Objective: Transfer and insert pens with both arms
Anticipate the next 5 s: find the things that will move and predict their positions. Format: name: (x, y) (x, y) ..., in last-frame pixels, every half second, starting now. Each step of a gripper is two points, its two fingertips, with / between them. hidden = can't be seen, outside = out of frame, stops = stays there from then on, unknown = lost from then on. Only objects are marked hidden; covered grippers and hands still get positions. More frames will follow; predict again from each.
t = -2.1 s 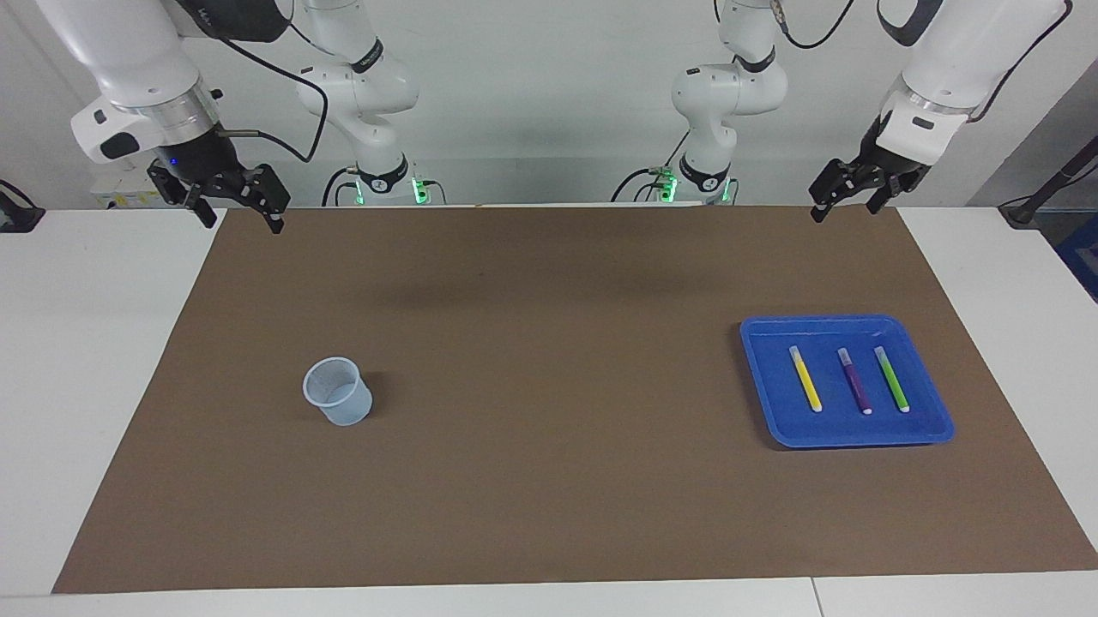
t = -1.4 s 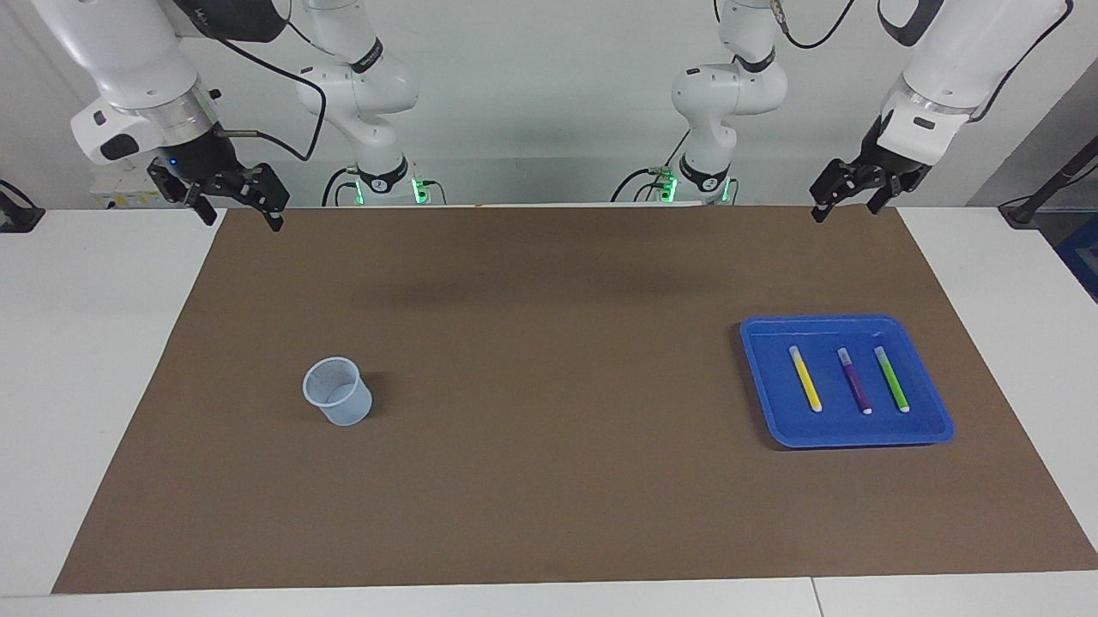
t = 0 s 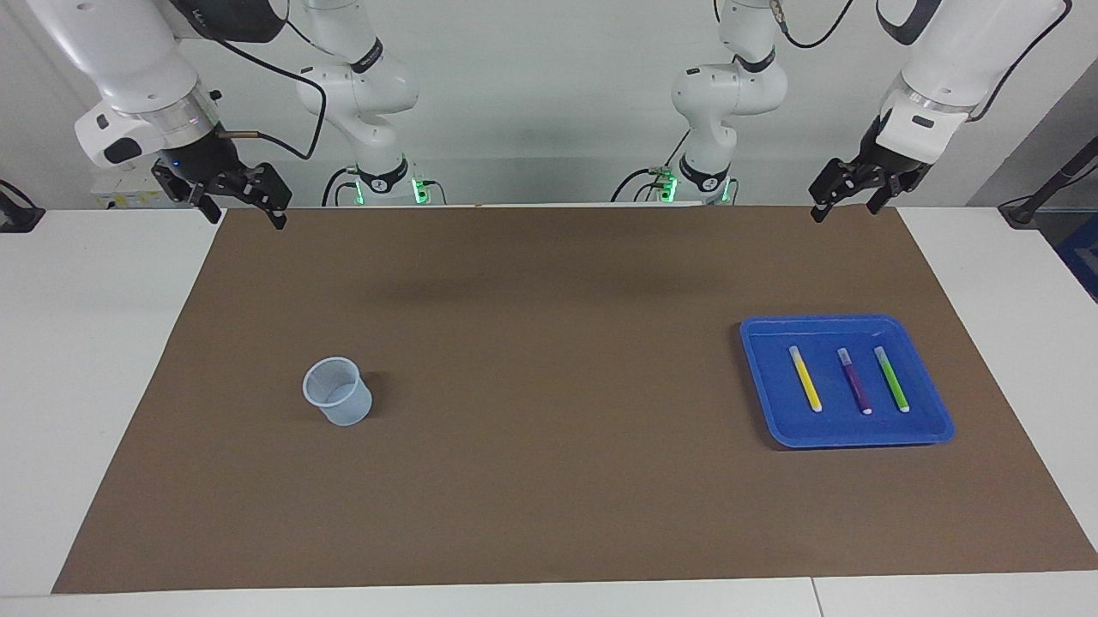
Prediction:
robot's left gripper: (819, 218)/(871, 210) (819, 218)/(871, 210) (820, 221)/(871, 212) (831, 222)/(881, 212) (840, 254)/(892, 242) (848, 309)/(898, 298) (815, 334)/(860, 324) (788, 347)/(831, 339) (778, 358)/(820, 351) (777, 360)/(819, 353) (775, 364)/(808, 359)

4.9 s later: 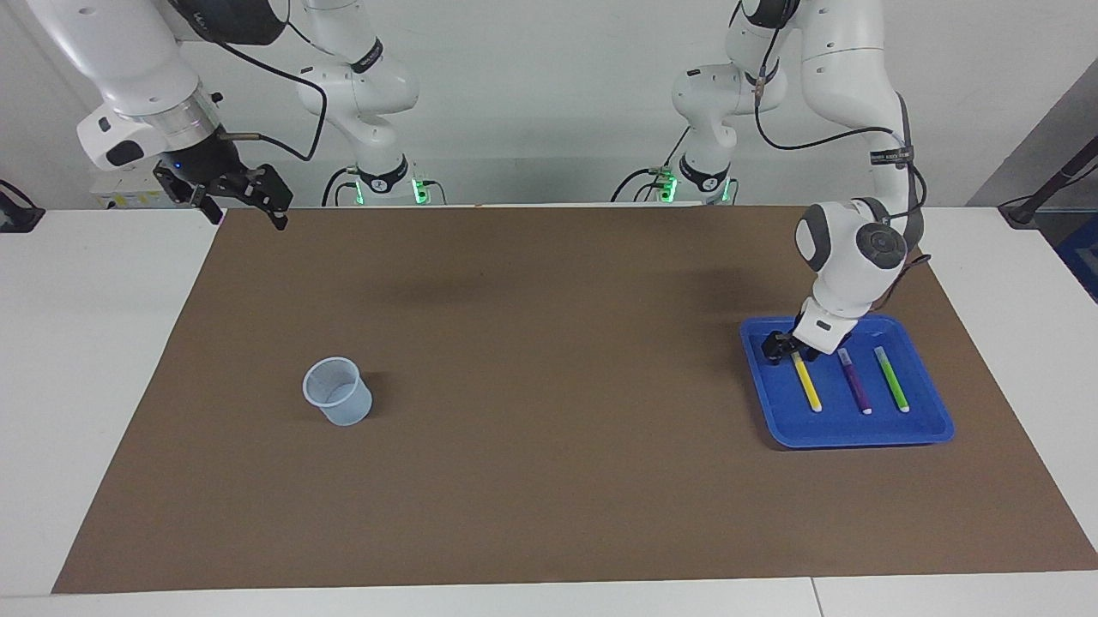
yellow pen: (806, 379) (806, 379) (808, 379) (807, 377) (801, 370) (788, 344) (739, 315) (661, 278) (587, 260) (521, 256) (465, 230)
robot's left gripper: (774, 364)/(809, 359) (788, 363)/(807, 360) (793, 363)/(802, 362) (791, 362)/(800, 361) (788, 348)/(797, 347) (773, 318)/(782, 317) (723, 291)/(729, 290) (651, 255)/(658, 253) (570, 242)/(575, 241) (507, 235)/(510, 235) (442, 203)/(446, 204)
robot's right gripper: (219, 219)/(280, 224) (220, 219)/(280, 225) (220, 219)/(280, 225) (220, 219)/(281, 225) (220, 219)/(281, 225) (220, 219)/(281, 225) (220, 219)/(281, 225) (220, 220)/(280, 225) (255, 233)/(304, 235) (362, 264)/(406, 269) (402, 276)/(445, 278)

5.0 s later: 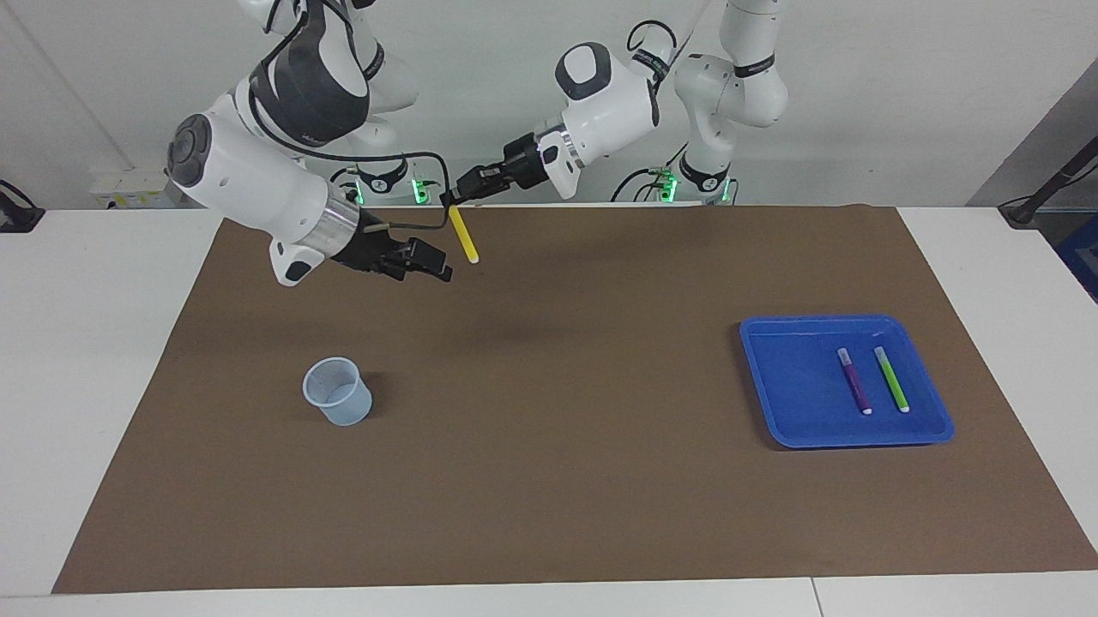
yellow pen: (460, 228) (448, 220) (447, 223) (443, 221) (440, 217) (437, 216) (432, 218) (424, 217) (382, 232) (322, 278) (293, 299)
robot's left gripper: (441, 202)/(445, 203) (430, 199)/(433, 199) (423, 198)/(426, 199) (422, 197)/(425, 198) (416, 189)/(419, 191) (416, 189)/(419, 191) (415, 187)/(418, 189) (413, 183)/(419, 186) (416, 173)/(430, 183) (465, 201)/(469, 211) (583, 278)/(572, 279)
robot's right gripper: (405, 274)/(449, 274) (420, 249)/(466, 241) (441, 231)/(477, 218) (439, 233)/(469, 222) (444, 235)/(465, 227) (435, 236)/(455, 228) (439, 233)/(448, 230) (431, 231)/(440, 228) (391, 246)/(400, 241) (338, 298)/(348, 290) (313, 319)/(321, 309)

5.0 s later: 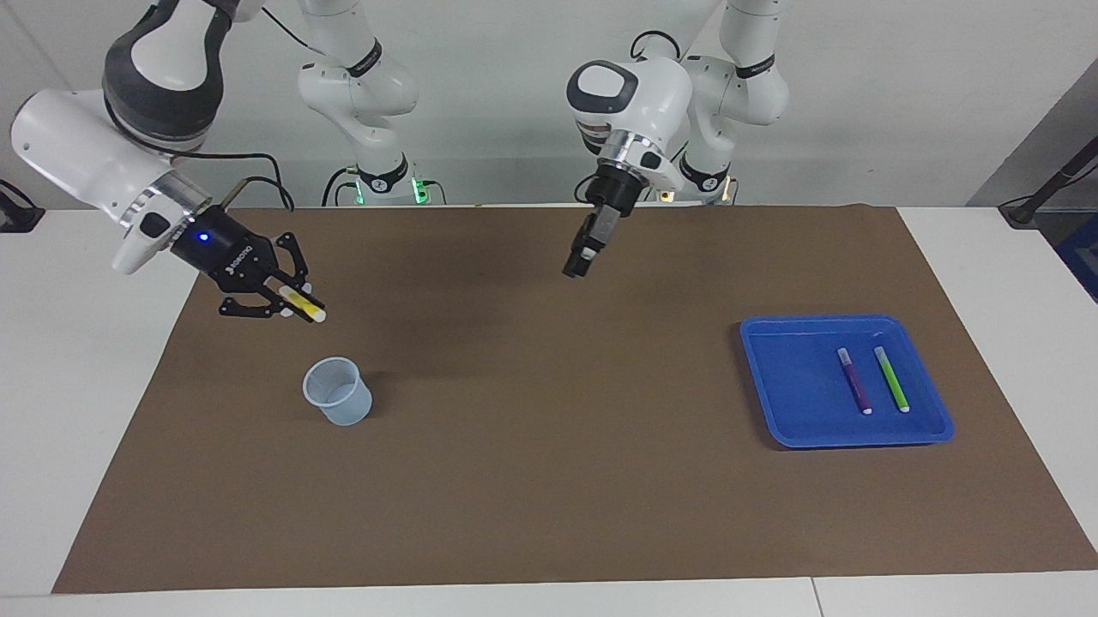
yellow pen: (293, 298) (291, 305) (302, 322) (311, 342) (320, 362) (338, 391) stops
robot's left gripper: (575, 274)/(565, 275) (700, 329)/(678, 326) (751, 348)/(747, 340) (751, 348)/(747, 340) (758, 344)/(764, 335) (755, 341)/(766, 334) (755, 341)/(766, 334) (753, 338)/(771, 333) (752, 336)/(774, 332) (752, 336)/(774, 332) (756, 319)/(788, 314)
robot's right gripper: (315, 319)/(323, 309) (315, 326)/(323, 316) (329, 345)/(337, 335) (334, 368)/(340, 359) (339, 373)/(345, 364) (322, 385)/(350, 350) (296, 392)/(333, 345) (263, 357)/(312, 309) (240, 334)/(300, 298) (274, 304)/(341, 293) (244, 198)/(309, 199)

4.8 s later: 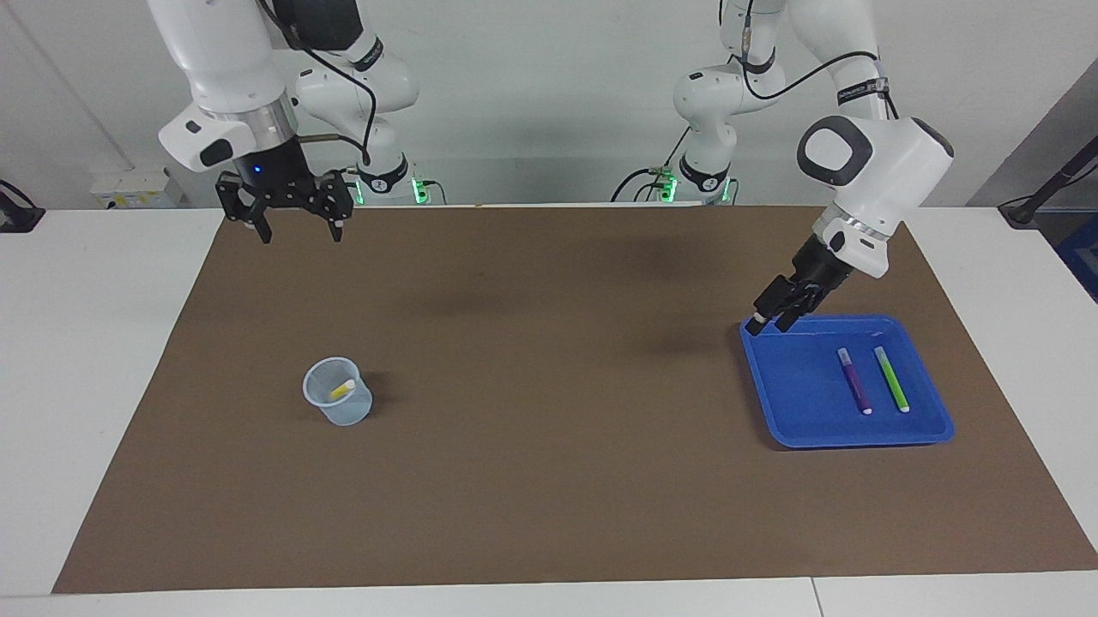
purple pen: (854, 381) (854, 381) (854, 381) (854, 381) (854, 381) (854, 381) (854, 381) (854, 381) (854, 380) (847, 375) (812, 348)
robot's left gripper: (753, 333)/(780, 330) (792, 276)/(827, 270) (818, 282)/(864, 275) (863, 308)/(917, 305) (849, 338)/(899, 339) (827, 350)/(874, 353) (825, 354)/(869, 357) (824, 362)/(865, 364) (842, 365)/(854, 366) (841, 361)/(852, 362) (823, 345)/(834, 346)
robot's right gripper: (270, 242)/(335, 241) (219, 171)/(284, 175) (224, 185)/(289, 186) stops

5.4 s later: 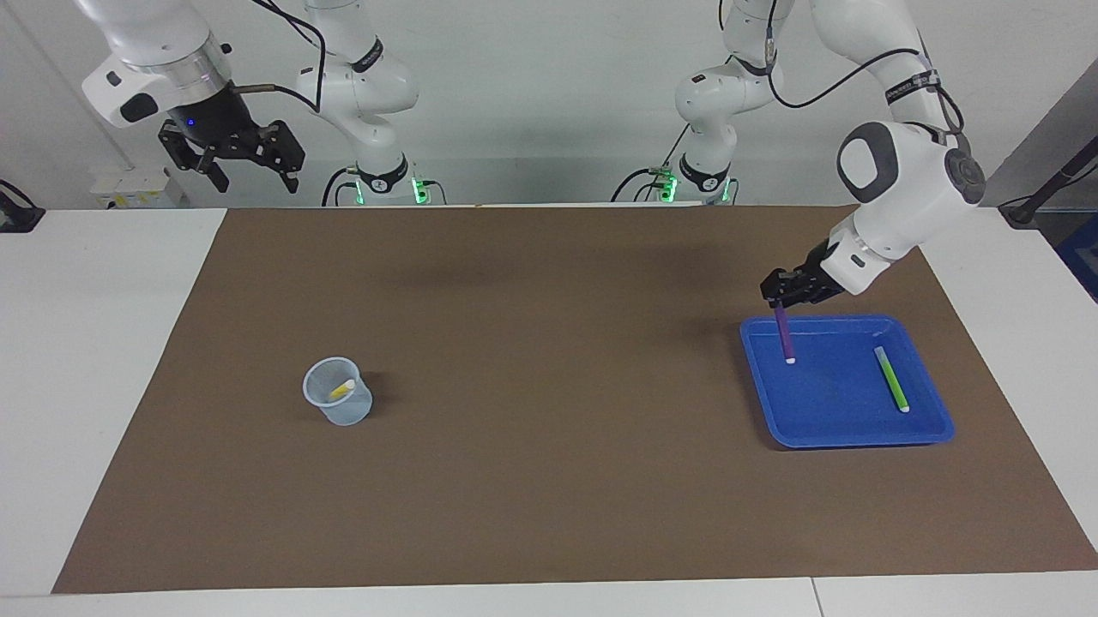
purple pen: (784, 327) (693, 296) (618, 269) (567, 251) (534, 241) (504, 231) (494, 229) stops
robot's left gripper: (770, 307)/(780, 308) (666, 277)/(676, 278) (603, 244)/(613, 245) (550, 228)/(559, 228) (518, 220)/(527, 220) (482, 204)/(492, 205) (472, 206)/(481, 208) (474, 209)/(483, 211) (474, 209)/(483, 210) (475, 206)/(483, 208) (468, 197)/(496, 203)
robot's right gripper: (226, 186)/(291, 187) (226, 186)/(291, 187) (226, 186)/(291, 187) (230, 190)/(294, 190) (329, 224)/(387, 216) (437, 275)/(488, 270) (482, 261)/(526, 255) (486, 249)/(519, 242) (492, 251)/(518, 245) (494, 251)/(504, 248) (493, 247)/(503, 244)

